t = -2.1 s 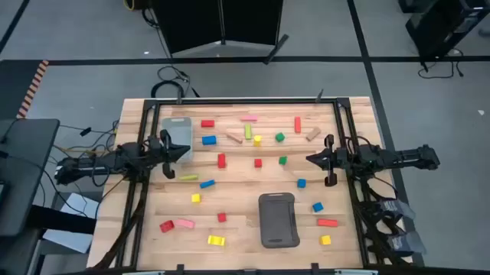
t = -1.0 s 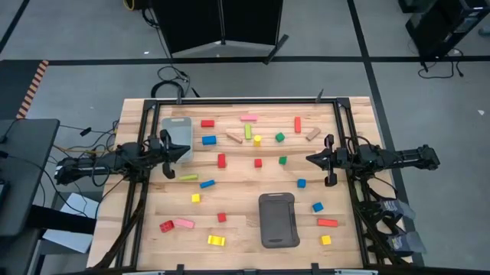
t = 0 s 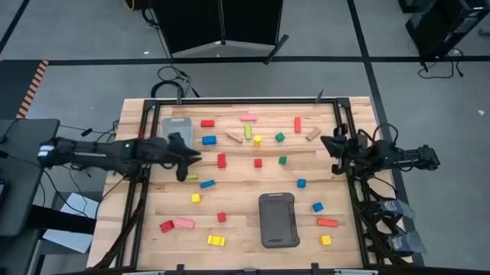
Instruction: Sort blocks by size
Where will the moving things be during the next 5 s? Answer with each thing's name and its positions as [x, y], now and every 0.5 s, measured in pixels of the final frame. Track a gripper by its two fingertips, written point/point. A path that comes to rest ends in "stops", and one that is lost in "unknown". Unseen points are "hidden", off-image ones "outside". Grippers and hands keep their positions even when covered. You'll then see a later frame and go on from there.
long lime green block: [188, 177] hidden hidden hidden hidden hidden [256, 189] [272, 207] [275, 213] stops
robot's left gripper: [200, 156]/[202, 161] [194, 177]/[195, 184] [188, 177]/[190, 187] [186, 175]/[188, 185] [187, 178]/[189, 183] [189, 178]/[190, 181] [246, 185]/[246, 188] [274, 209]/[273, 213] [277, 192]/[276, 210] [250, 167]/[250, 182] [220, 151]/[222, 165]
robot's right gripper: [320, 137]/[321, 136] [316, 139]/[316, 138] [311, 141]/[311, 140] [311, 141]/[312, 140] [312, 141]/[312, 140] [312, 141]/[312, 140] [312, 140]/[313, 139] [312, 146]/[312, 145] [296, 156]/[297, 150] [295, 178]/[297, 166] [300, 190]/[301, 175]

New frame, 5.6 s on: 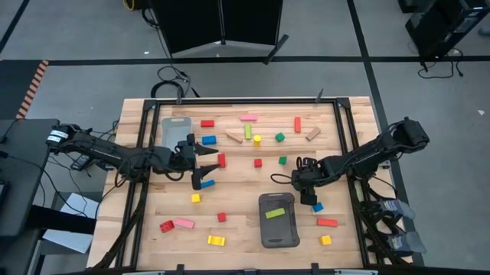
blue cube: hidden hidden [236, 144] [194, 142] [185, 150] stops
long blue block: [207, 183] [207, 183] [207, 183] [207, 183] [207, 183] [207, 183] [207, 183] hidden hidden hidden [251, 178]
robot's left gripper: [219, 151]/[221, 165] [208, 142]/[211, 155] [187, 128]/[189, 141] [183, 127]/[184, 140] [184, 129]/[184, 142] [186, 132]/[187, 146] [207, 155]/[210, 167] [212, 175]/[215, 187] [207, 178]/[211, 189] [210, 183]/[211, 186] [263, 181]/[263, 184]
robot's right gripper: [300, 189]/[300, 179] [291, 168]/[293, 161] [226, 145]/[228, 138] [181, 144]/[183, 138] [174, 151]/[177, 137] [187, 136]/[190, 123] [249, 127]/[254, 116] [283, 135]/[287, 123] [282, 137]/[287, 126] [282, 136]/[287, 125] [283, 143]/[286, 132]

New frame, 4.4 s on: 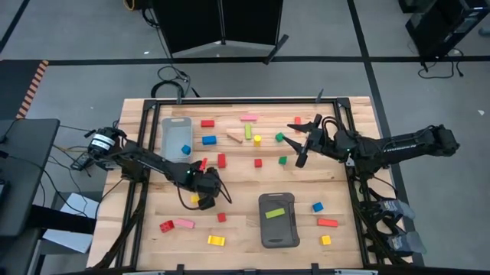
long blue block: hidden [250, 176] [255, 186] [260, 197] [265, 208] stops
blue cube: [318, 207] [318, 207] [318, 207] [318, 207] [318, 207] hidden hidden hidden [236, 160] [194, 144] [181, 151]
robot's left gripper: [209, 184]/[210, 187] [253, 175]/[254, 178] [277, 206]/[276, 210] [276, 199]/[274, 215] [253, 173]/[253, 187] [231, 160]/[232, 174] [224, 158]/[224, 171] [209, 149]/[210, 163] [190, 143]/[188, 158] stops
robot's right gripper: [282, 137]/[287, 125] [283, 140]/[286, 130] [287, 153]/[290, 141] [297, 176]/[298, 165] [313, 204]/[312, 191] [319, 214]/[314, 198] [318, 211]/[316, 203] [291, 189]/[290, 182] [224, 153]/[225, 146] [185, 145]/[186, 138] [175, 149]/[178, 135]

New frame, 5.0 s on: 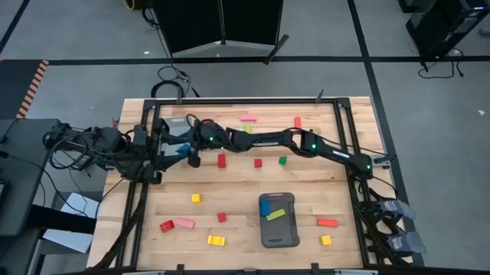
red rectangular block: [221, 160] [221, 160] [221, 160] hidden [221, 160] [221, 160] hidden [255, 167] [265, 189] [273, 206] [273, 208]
robot's left gripper: [188, 141]/[186, 156] [194, 144]/[196, 157] [210, 168]/[212, 180] [217, 157]/[225, 165] [215, 155]/[227, 161] [215, 159]/[227, 164] [220, 160]/[225, 163] [244, 164]/[247, 169] [271, 195]/[271, 202] [273, 200]/[273, 214] [264, 175]/[266, 195]
robot's right gripper: [175, 149]/[178, 135] [212, 129]/[216, 118] [263, 133]/[267, 121] [274, 141]/[279, 126] [274, 143]/[278, 129] [274, 144]/[278, 129] [274, 143]/[278, 129] [275, 143]/[279, 129] [283, 142]/[287, 127] [288, 146]/[291, 131] [283, 145]/[288, 133]

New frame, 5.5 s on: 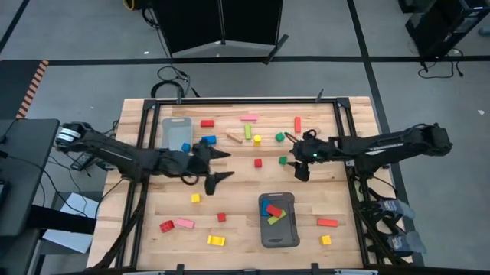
green cube: [283, 160] [283, 160] [281, 159] [271, 154] [225, 148] [188, 143] hidden hidden hidden hidden hidden
robot's left gripper: [230, 155]/[234, 173] [221, 149]/[225, 166] [218, 147]/[222, 164] [212, 144]/[216, 160] [201, 135]/[204, 152] [195, 131]/[196, 148] [195, 132]/[197, 149] [196, 134]/[198, 150] [223, 146]/[229, 161] [251, 153]/[255, 169] [258, 155]/[260, 170]
robot's right gripper: [287, 163]/[290, 152] [284, 167]/[287, 154] [282, 166]/[284, 156] [269, 157]/[271, 151] [217, 143]/[219, 137] [181, 147]/[182, 140] [174, 151]/[177, 137] [192, 136]/[195, 127] [258, 123]/[263, 114] [286, 132]/[291, 121] [285, 135]/[289, 123]

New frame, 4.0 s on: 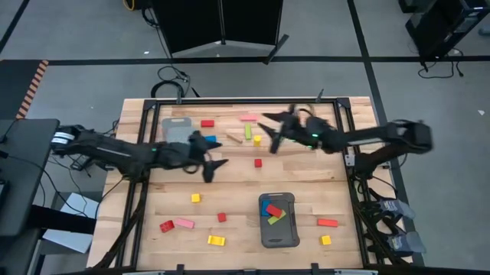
red cube: [258, 163] [258, 163] [258, 163] [258, 163] [258, 158] [229, 142] hidden hidden hidden hidden hidden
robot's left gripper: [223, 146]/[229, 161] [251, 153]/[255, 169] [258, 155]/[260, 170] [258, 156]/[260, 170] [257, 158]/[258, 164] [237, 138]/[240, 144] [179, 132]/[185, 133] [172, 134]/[184, 136] [192, 132]/[202, 137] stops
robot's right gripper: [258, 123]/[263, 114] [286, 132]/[291, 121] [285, 135]/[289, 123] [285, 135]/[289, 123] [285, 134]/[289, 123] [284, 134]/[289, 124] [282, 133]/[288, 123] [289, 127]/[299, 120] [308, 129]/[320, 127] [308, 134]/[318, 134] [309, 135]/[315, 135]

